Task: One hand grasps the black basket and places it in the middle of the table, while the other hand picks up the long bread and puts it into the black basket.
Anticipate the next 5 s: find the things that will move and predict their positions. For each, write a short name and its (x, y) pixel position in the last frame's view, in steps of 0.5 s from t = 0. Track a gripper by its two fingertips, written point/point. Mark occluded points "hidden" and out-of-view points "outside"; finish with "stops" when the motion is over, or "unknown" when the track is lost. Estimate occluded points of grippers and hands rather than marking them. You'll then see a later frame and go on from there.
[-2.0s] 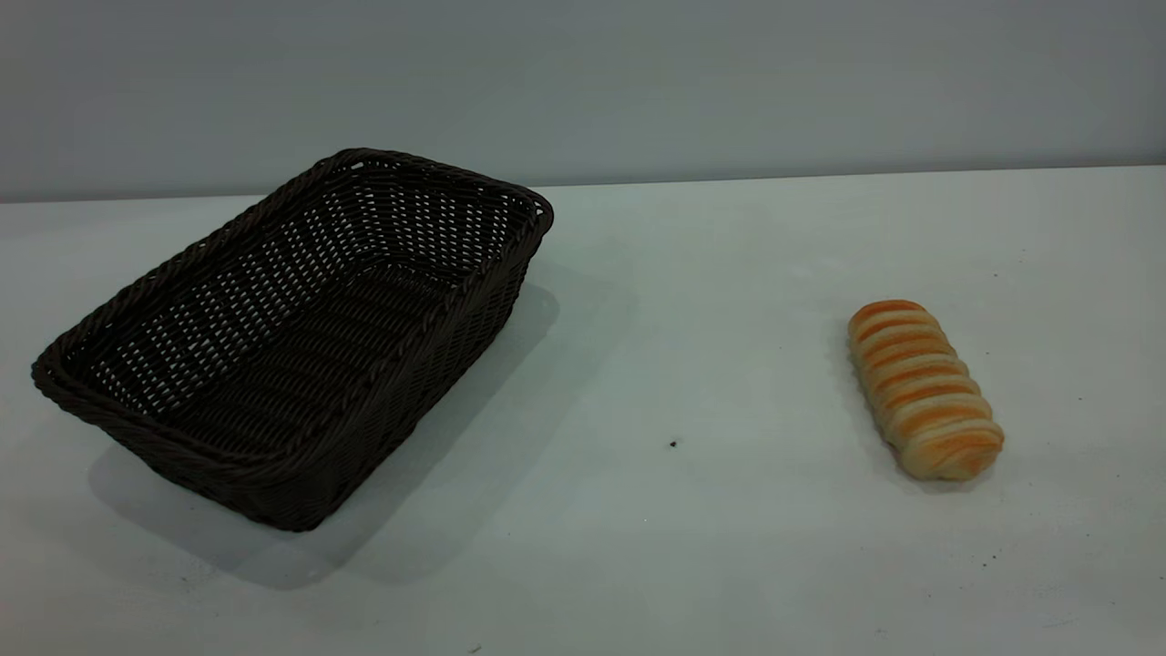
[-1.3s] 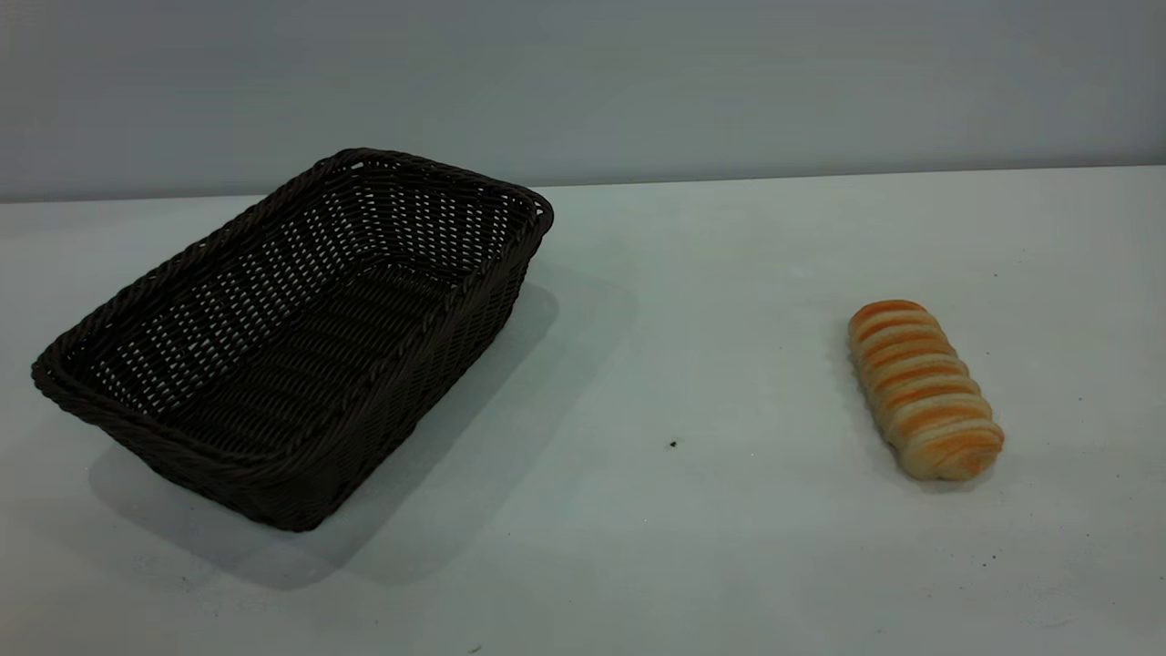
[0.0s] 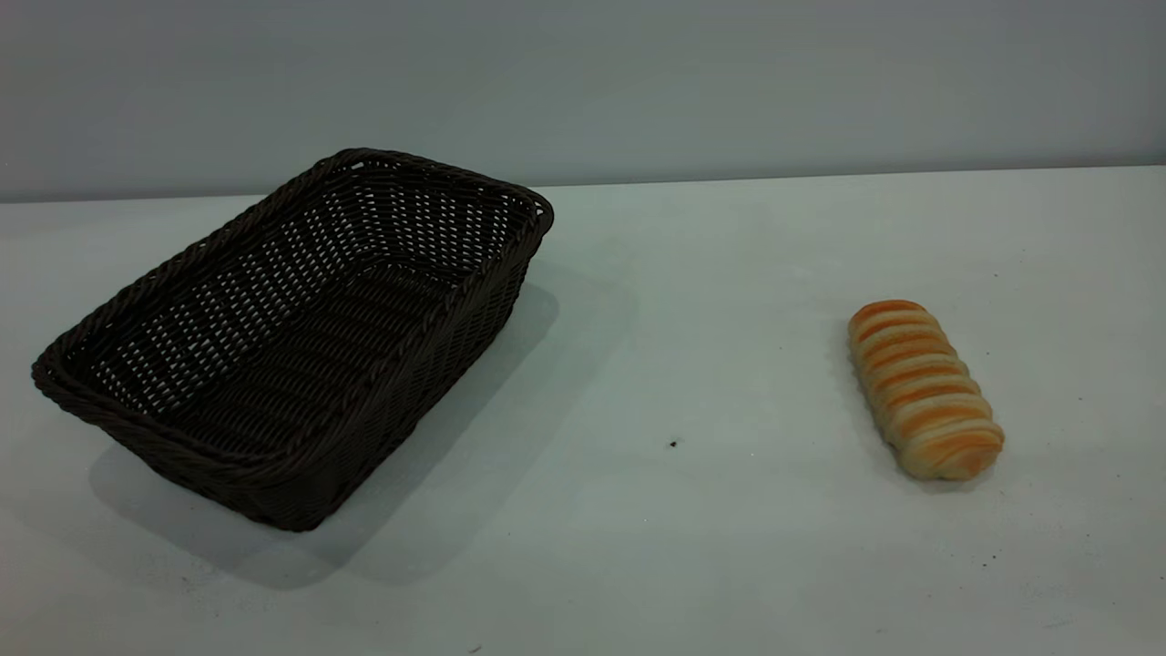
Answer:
black wicker basket: (297, 337) (297, 337) (297, 337) (297, 337) (297, 337) (297, 337) (300, 335) (337, 317) (384, 300) (432, 326) (481, 356)
left gripper: outside outside outside outside outside (95, 419)/(182, 392) (123, 454)/(189, 413) (189, 463)/(234, 416) (218, 416)/(242, 389) (236, 404)/(263, 391) (254, 396)/(286, 396)

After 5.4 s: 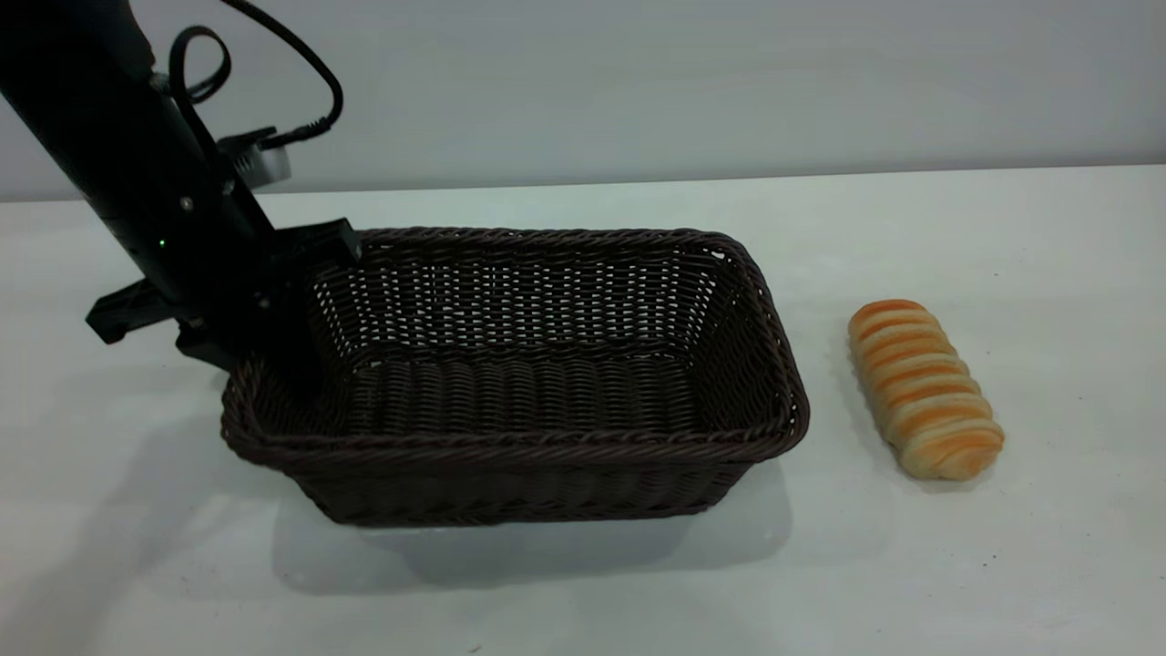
long striped bread: (925, 390) (925, 390) (925, 390) (925, 390) (925, 390) (927, 392) (932, 343) (875, 266) (721, 223) (633, 302) (630, 354)
left gripper: (266, 390)/(302, 399) (253, 378)/(329, 375) (166, 220)/(235, 217) (50, 42)/(133, 35) outside outside outside outside outside outside outside
right gripper: outside outside (1022, 275)/(1144, 248) (927, 324)/(1034, 300) (900, 390)/(992, 370) (889, 443)/(977, 421) (927, 382)/(985, 363) (897, 299)/(934, 278) (749, 260)/(785, 236) (652, 326)/(697, 298) (713, 276)/(775, 245)

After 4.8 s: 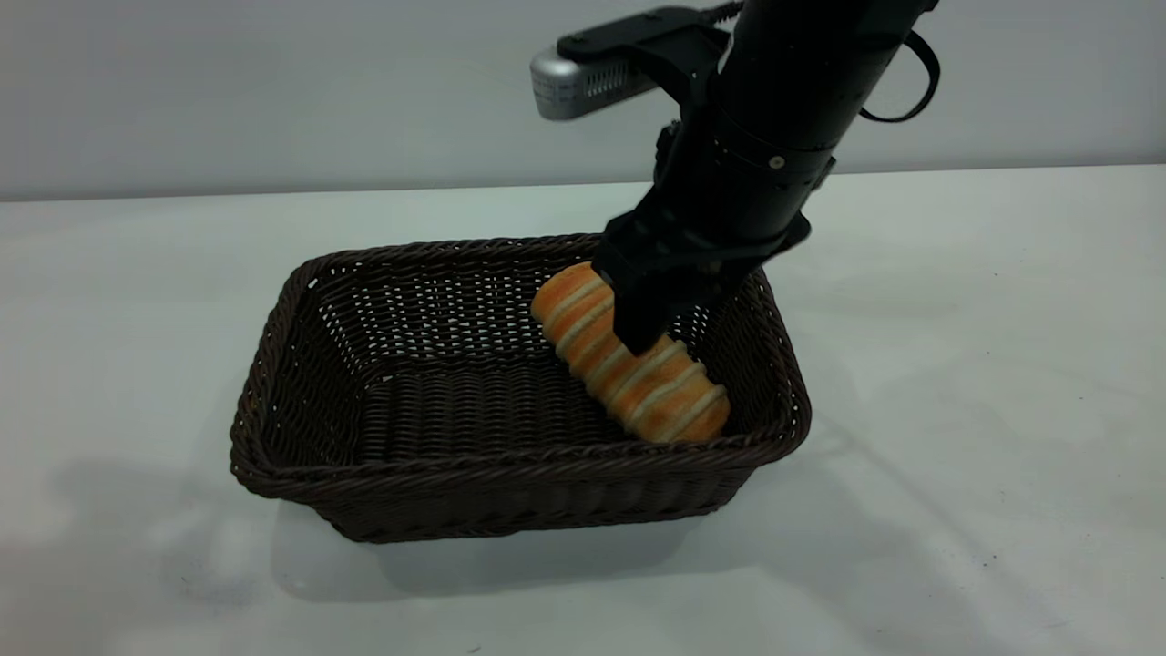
right gripper: (636, 354)/(698, 319) (828, 159)/(891, 133) (944, 42)/(1008, 22) outside outside outside outside outside outside outside outside

